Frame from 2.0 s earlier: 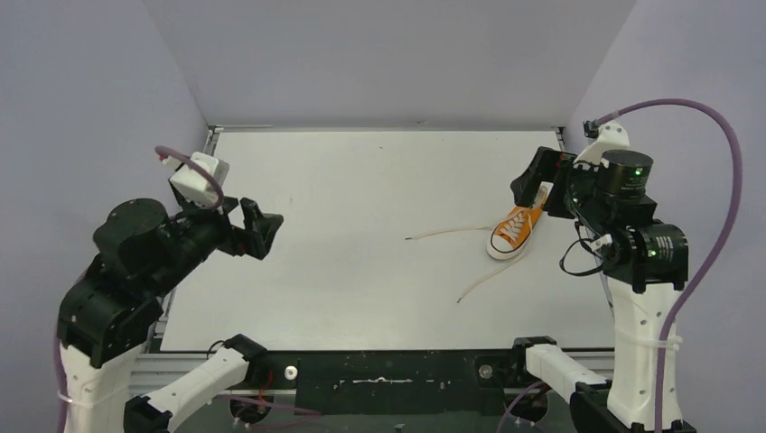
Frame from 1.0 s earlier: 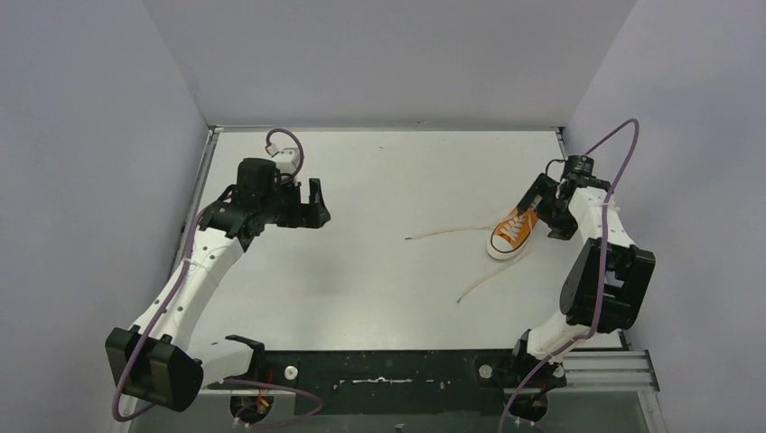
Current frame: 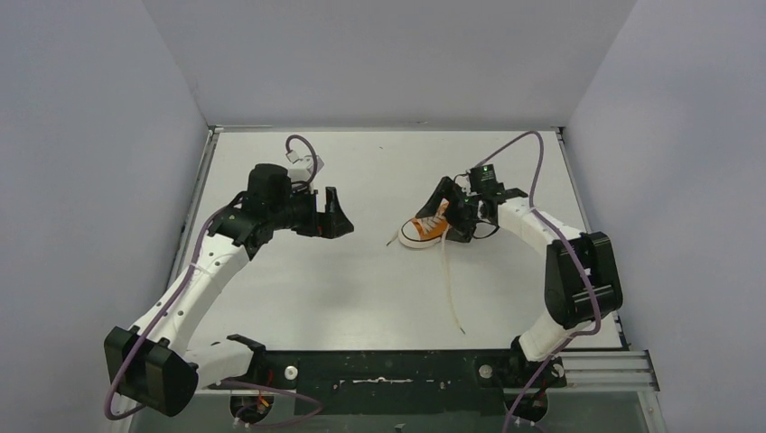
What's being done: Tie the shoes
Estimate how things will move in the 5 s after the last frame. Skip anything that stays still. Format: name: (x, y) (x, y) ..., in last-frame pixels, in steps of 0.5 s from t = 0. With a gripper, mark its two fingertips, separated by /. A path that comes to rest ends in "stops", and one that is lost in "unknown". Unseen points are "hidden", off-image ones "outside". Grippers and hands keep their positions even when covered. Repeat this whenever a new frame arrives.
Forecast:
orange sneaker with white laces: (437, 224) (439, 222) (438, 226) (430, 241) (431, 242) (430, 240) (430, 240) (429, 242) (427, 248) stops
robot's left gripper: (326, 222)/(352, 227) (330, 241)/(353, 247) (327, 266)/(350, 272) (330, 267)/(353, 270) (373, 236)/(392, 233) (397, 233)/(408, 229) (413, 241)/(414, 241) (409, 238)/(409, 238) (411, 237)/(411, 237) (411, 251)/(411, 251) (405, 257)/(405, 257)
robot's right gripper: (420, 217)/(442, 236) (449, 163)/(476, 174) (445, 197)/(469, 210) (438, 236)/(463, 254) (442, 211)/(461, 230) (448, 214)/(455, 226) (451, 214)/(457, 226) (457, 219)/(457, 219) (469, 209)/(469, 209) (466, 250)/(469, 252) (460, 243)/(482, 247)

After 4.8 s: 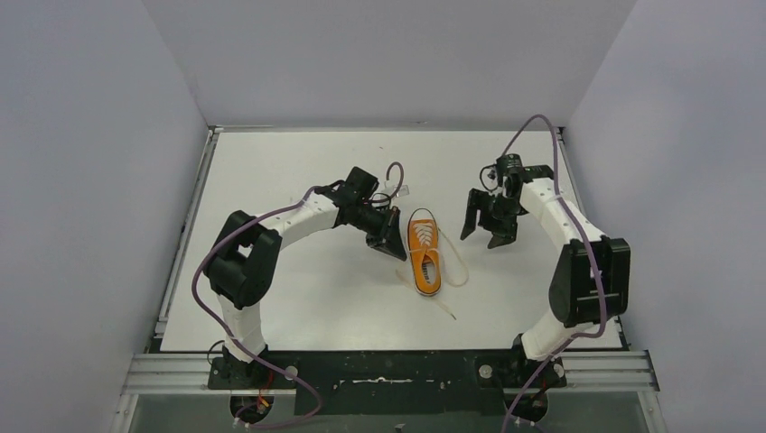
robot's left gripper: (405, 257)/(405, 257) (406, 254)/(406, 254) (407, 258)/(408, 258) (398, 268)/(404, 268) (403, 269)/(412, 270) (405, 278)/(406, 278) (413, 254)/(414, 254) (425, 236)/(426, 237) (424, 240)/(426, 241) (408, 249)/(415, 254) (389, 260)/(401, 270)
robot's right gripper: (464, 239)/(487, 247) (456, 263)/(473, 263) (466, 268)/(467, 268) (468, 246)/(468, 246) (472, 244)/(472, 244) (475, 241)/(475, 241) (461, 216)/(461, 216) (452, 206)/(452, 206) (442, 196)/(442, 196) stops

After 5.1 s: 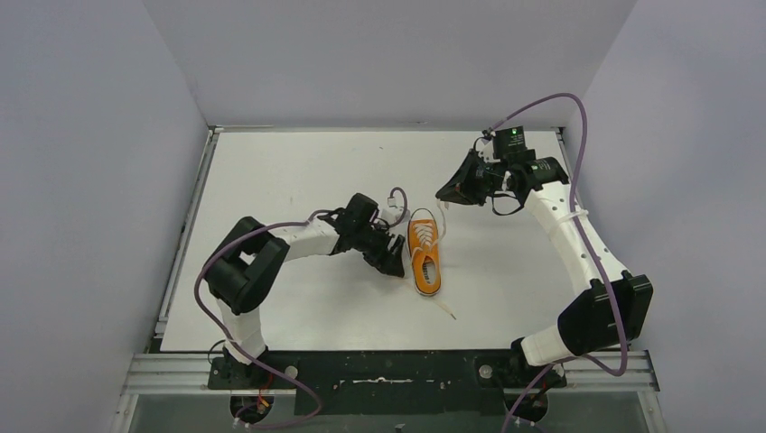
orange sneaker with white laces: (425, 252) (425, 252) (416, 270) (420, 269) (422, 268) (426, 255) (418, 250) (419, 265) (409, 269) (405, 272) (412, 272)
robot's left gripper: (392, 265)/(401, 273) (401, 275)/(401, 275) (414, 267)/(414, 267) (415, 249)/(416, 249) (422, 245)/(424, 248) (425, 241)/(428, 244) (411, 245)/(411, 245) (397, 240)/(397, 240) (393, 248)/(393, 248) (400, 244)/(401, 244) (412, 243)/(412, 244)
robot's right gripper: (438, 196)/(438, 196) (451, 191)/(451, 191) (454, 192)/(454, 192) (436, 195)/(436, 195) (431, 193)/(431, 193) (431, 193)/(431, 193) (445, 210)/(445, 210) (460, 233)/(460, 233) (443, 234)/(443, 234) (421, 215)/(421, 215) (418, 210)/(418, 210)

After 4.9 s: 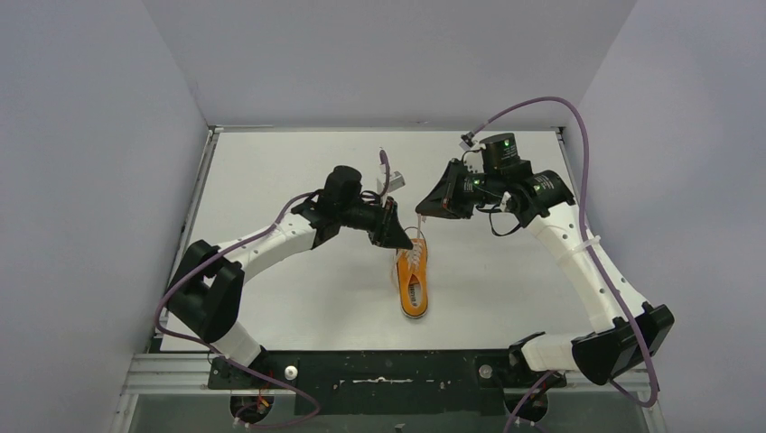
robot's right gripper: (418, 210)/(418, 210) (413, 210)/(413, 210) (411, 208)/(411, 208) (409, 209)/(409, 209) (410, 208)/(410, 208) (391, 210)/(391, 210) (390, 229)/(411, 236) (406, 275)/(425, 270) (379, 285)/(395, 275) (384, 285)/(396, 277) (385, 286)/(399, 279)

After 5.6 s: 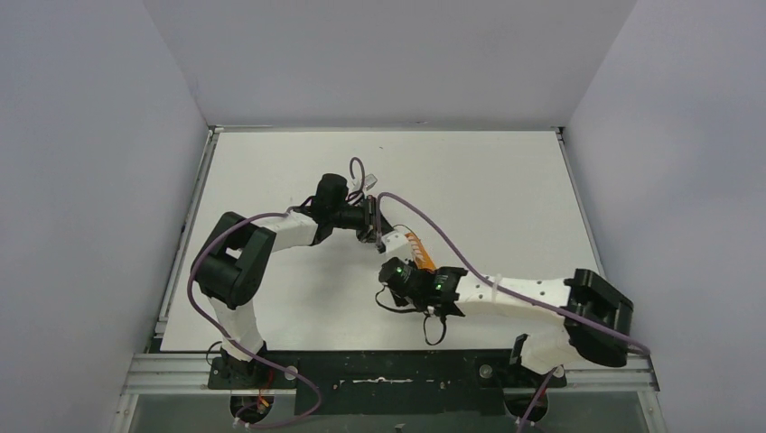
robot's left gripper: (400, 238)/(400, 238) (400, 243)/(400, 243) (402, 245)/(402, 245) (402, 243)/(402, 243) (402, 242)/(402, 242) (393, 242)/(395, 240) (367, 243)/(383, 241) (377, 270)/(378, 270) (388, 257)/(390, 256) stops
robot's right gripper: (398, 287)/(398, 287) (427, 247)/(427, 247) (415, 231)/(415, 231) (403, 251)/(403, 251) (397, 252)/(397, 252) (391, 250)/(391, 250) (390, 250)/(390, 250) (391, 254)/(391, 254) (390, 252)/(390, 252) stops

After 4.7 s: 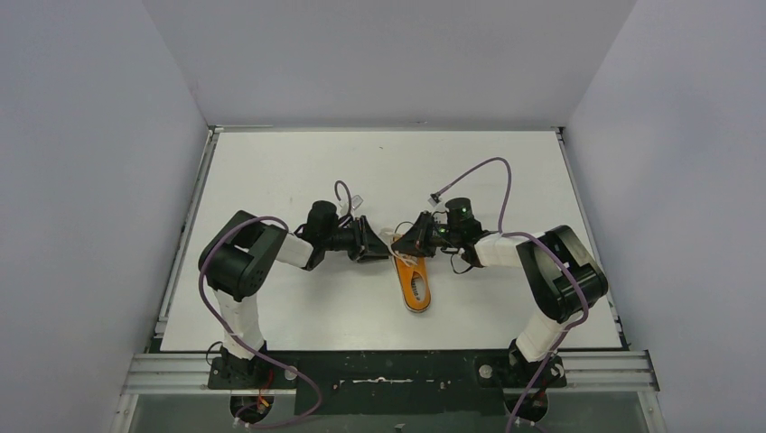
robot's left gripper: (389, 254)/(392, 252) (397, 253)/(400, 251) (398, 254)/(401, 252) (395, 253)/(400, 251) (395, 252)/(399, 251) (396, 253)/(396, 253) (390, 262)/(390, 262) (385, 268)/(385, 268) (386, 268)/(386, 268) (379, 255)/(385, 254) (373, 249)/(388, 243)
robot's right gripper: (393, 248)/(393, 248) (392, 246)/(392, 246) (391, 244)/(391, 244) (389, 242)/(389, 242) (389, 244)/(389, 244) (390, 244)/(392, 246) (408, 236)/(420, 235) (401, 280)/(407, 268) (392, 272)/(395, 264) (423, 267)/(423, 267) (436, 283)/(436, 283)

